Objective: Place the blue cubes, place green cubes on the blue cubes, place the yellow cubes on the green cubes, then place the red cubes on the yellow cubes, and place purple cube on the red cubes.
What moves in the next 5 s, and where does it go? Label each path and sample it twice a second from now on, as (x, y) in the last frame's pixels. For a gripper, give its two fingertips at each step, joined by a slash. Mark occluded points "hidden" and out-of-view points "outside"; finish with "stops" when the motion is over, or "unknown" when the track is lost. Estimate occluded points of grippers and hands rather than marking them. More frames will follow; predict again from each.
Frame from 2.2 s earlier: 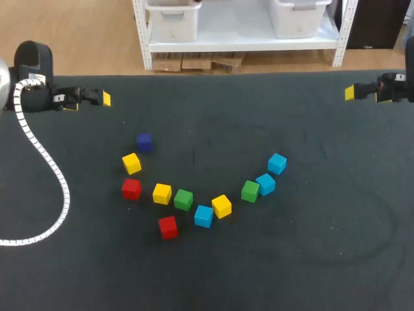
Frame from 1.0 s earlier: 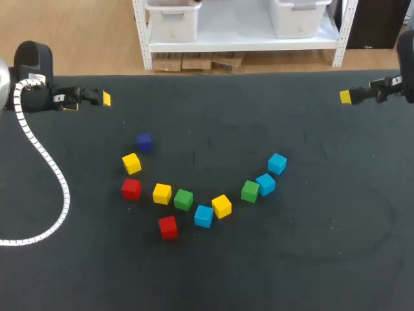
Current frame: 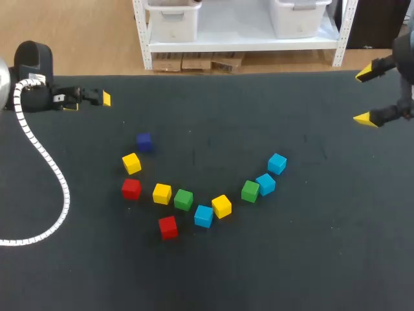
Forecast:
light blue cube: (265, 185) (265, 185) (265, 185) (265, 185) (265, 185) (265, 185) (265, 184) (264, 183) (266, 162) (252, 150) (234, 152)
robot's right gripper: (357, 118)/(359, 80) (363, 126)/(345, 87) (327, 142)/(298, 112) (305, 162)/(276, 134) (291, 185)/(264, 156) (284, 191)/(261, 163) (276, 188)/(262, 171) (271, 186)/(263, 177) (274, 166)/(269, 156) (259, 153)/(257, 142) (238, 156)/(237, 146)

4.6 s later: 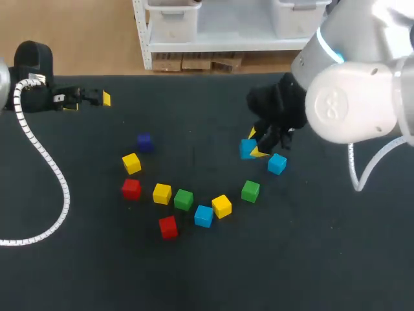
light blue cube: (248, 149) (231, 153) (223, 155) (219, 156) (215, 158) stops
robot's right gripper: (255, 154)/(253, 143) (235, 157)/(234, 147) (222, 161)/(222, 151) (220, 161)/(220, 151) (219, 162)/(219, 153) (218, 163)/(218, 154) (218, 163)/(218, 153) (218, 169)/(218, 150) (240, 162)/(231, 135) (297, 157)/(271, 131) (303, 164)/(271, 142)

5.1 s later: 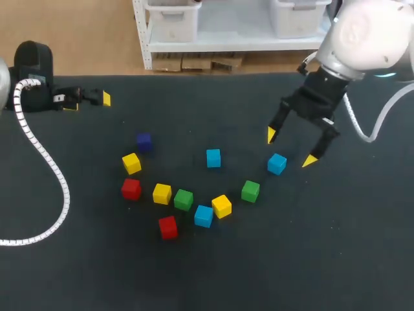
light blue cube: (277, 164) (277, 164) (276, 164) (275, 161) (263, 153) (246, 152) (241, 154) (236, 155) stops
robot's right gripper: (302, 165)/(271, 143) (288, 165)/(270, 154) (284, 164)/(269, 156) (282, 161)/(271, 154) (268, 155)/(262, 146) (250, 155)/(249, 146) (242, 159)/(242, 149) (239, 159)/(239, 149) stops

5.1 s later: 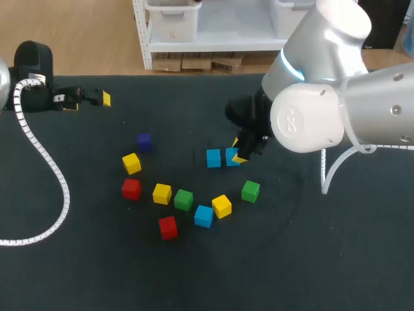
robot's left gripper: (76, 106)/(106, 102) (76, 106)/(106, 102) (76, 106)/(106, 102) (76, 106)/(106, 102) (76, 106)/(106, 102) (76, 106)/(106, 102) (81, 99)/(111, 101) (81, 88)/(103, 109) (78, 88)/(83, 123) (94, 92)/(83, 131) (149, 128)/(136, 165)
robot's right gripper: (236, 160)/(236, 150) (237, 161)/(237, 152) (238, 166)/(238, 147) (248, 163)/(247, 136) (276, 157)/(272, 129) (294, 164)/(288, 134) stops

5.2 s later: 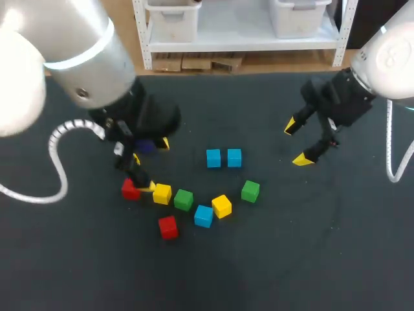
light blue cube: (204, 216) (204, 216) (204, 216) (204, 216) (204, 216) (206, 218) (200, 194) (194, 171) (193, 163) (191, 160) (192, 157)
robot's left gripper: (163, 147)/(152, 185) (193, 176)/(181, 215) (204, 194)/(192, 230) (203, 201)/(191, 236) (202, 206)/(194, 229) (202, 210)/(198, 222) (193, 183)/(190, 195) (186, 161)/(184, 172) (189, 157)/(187, 168) (186, 155)/(185, 165) (187, 152)/(186, 162)

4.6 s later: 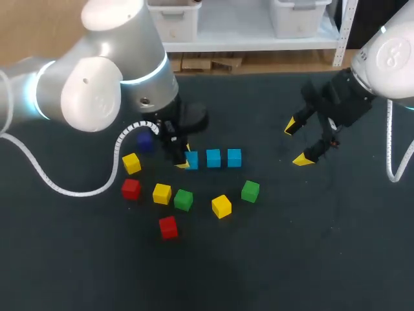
robot's left gripper: (186, 155)/(185, 165) (187, 151)/(186, 161) (188, 153)/(187, 162) (188, 154)/(187, 163) (188, 155)/(187, 164) (188, 154)/(187, 164) (188, 152)/(187, 168) (189, 142)/(186, 170) (183, 143)/(177, 173) (183, 159)/(174, 191) (184, 181)/(174, 215)

